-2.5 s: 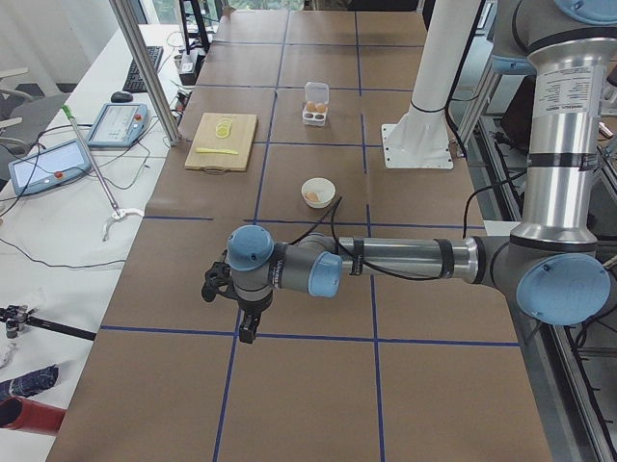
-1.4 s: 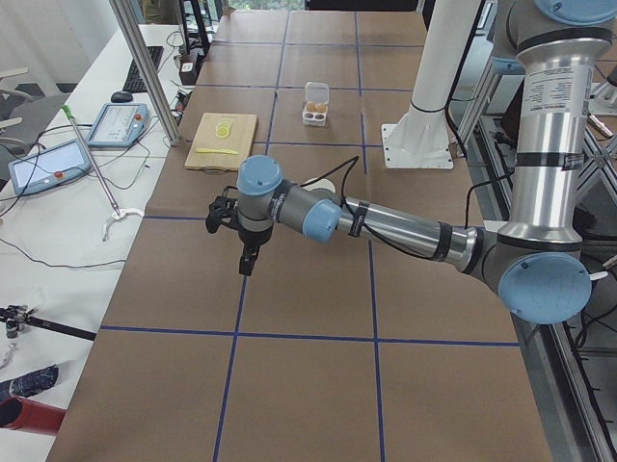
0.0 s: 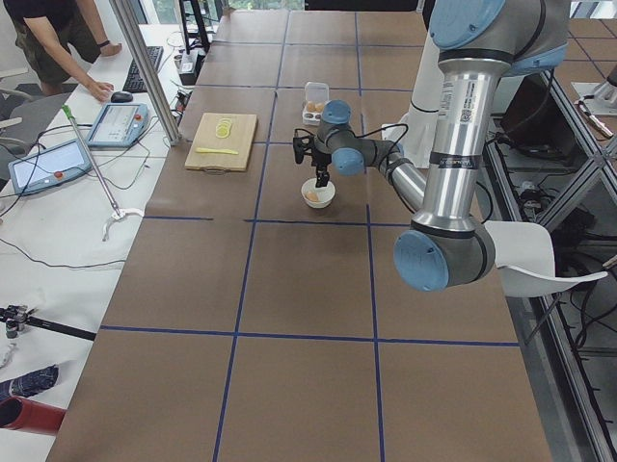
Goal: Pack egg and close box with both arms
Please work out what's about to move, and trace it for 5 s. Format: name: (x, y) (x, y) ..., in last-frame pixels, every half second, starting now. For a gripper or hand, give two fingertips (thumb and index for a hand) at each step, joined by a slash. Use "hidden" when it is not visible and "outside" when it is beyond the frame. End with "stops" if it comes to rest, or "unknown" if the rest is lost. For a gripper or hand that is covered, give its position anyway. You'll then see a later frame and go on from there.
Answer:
brown egg: (311, 196) (311, 196) (311, 196) (311, 196) (311, 196) (311, 196) (310, 196) (309, 192) (309, 169) (309, 146) hidden
black computer mouse: (121, 96) (96, 96) (93, 99) stops
hand on the left: (113, 89)/(109, 97) (97, 89)/(97, 98) (96, 92)/(95, 101) (96, 93)/(95, 102) (100, 89)/(100, 97) (110, 75)/(112, 83) (121, 62)/(125, 68) (127, 54)/(132, 60) (115, 71)/(116, 78) (103, 88)/(101, 96) (99, 94)/(95, 102)
robot's left gripper: (318, 187)/(314, 167) (319, 196)/(316, 178) (320, 200)/(317, 183) (320, 200)/(316, 184) (318, 203)/(314, 187) (316, 206)/(313, 190) (315, 207)/(312, 193) (314, 207)/(311, 195) (315, 199)/(312, 187) (318, 172)/(315, 159) (308, 129)/(307, 115)

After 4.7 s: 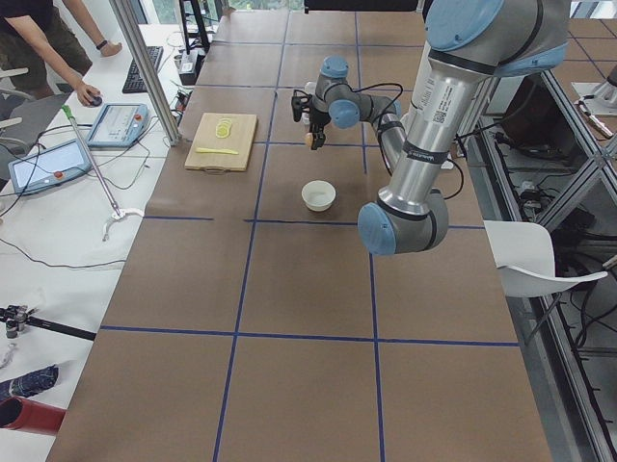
brown egg: (309, 139) hidden hidden (310, 109) hidden hidden hidden (319, 115) hidden hidden hidden
hand on the left: (99, 93)/(95, 102) (99, 94)/(95, 103) (99, 94)/(94, 103) (99, 94)/(94, 103) (99, 94)/(94, 103) (79, 74)/(79, 82) (50, 50)/(53, 57) (30, 28)/(34, 36) (49, 11)/(52, 17) outside outside
hand on the right: (112, 54)/(121, 48) (112, 54)/(121, 48) (112, 54)/(121, 48) (112, 54)/(121, 48) (112, 54)/(121, 48) (112, 54)/(121, 48) (105, 38)/(113, 36) (95, 17)/(102, 21) outside outside outside
robot's left gripper: (314, 154)/(312, 141) (308, 122)/(307, 108) (315, 111)/(314, 97) (318, 114)/(317, 100) (314, 114)/(313, 94) (304, 116)/(302, 95) (289, 122)/(288, 101) (260, 130)/(262, 109) (248, 140)/(251, 119) (246, 157)/(250, 137) (239, 184)/(247, 164)
robot's right gripper: (309, 16)/(310, 10) (309, 16)/(310, 10) (309, 16)/(310, 10) (309, 16)/(310, 10) (309, 16)/(309, 10) (303, 27)/(305, 21) (304, 48)/(305, 45) (315, 65)/(315, 65) (321, 83)/(321, 83) (321, 105)/(321, 105) (317, 110)/(317, 109)

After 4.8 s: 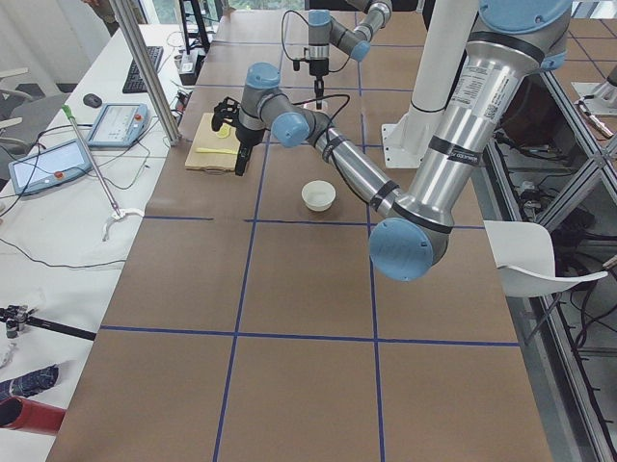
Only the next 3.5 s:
robot's left gripper: (240, 174)/(247, 153) (236, 202)/(246, 181) (216, 242)/(232, 219) (218, 305)/(236, 277) (239, 332)/(256, 301) (246, 339)/(261, 307) (259, 335)/(269, 302) (266, 334)/(273, 300)
robot's right gripper: (320, 111)/(320, 111) (303, 97)/(304, 92) (295, 65)/(293, 55) (301, 27)/(297, 19) (306, 13)/(305, 6) stops

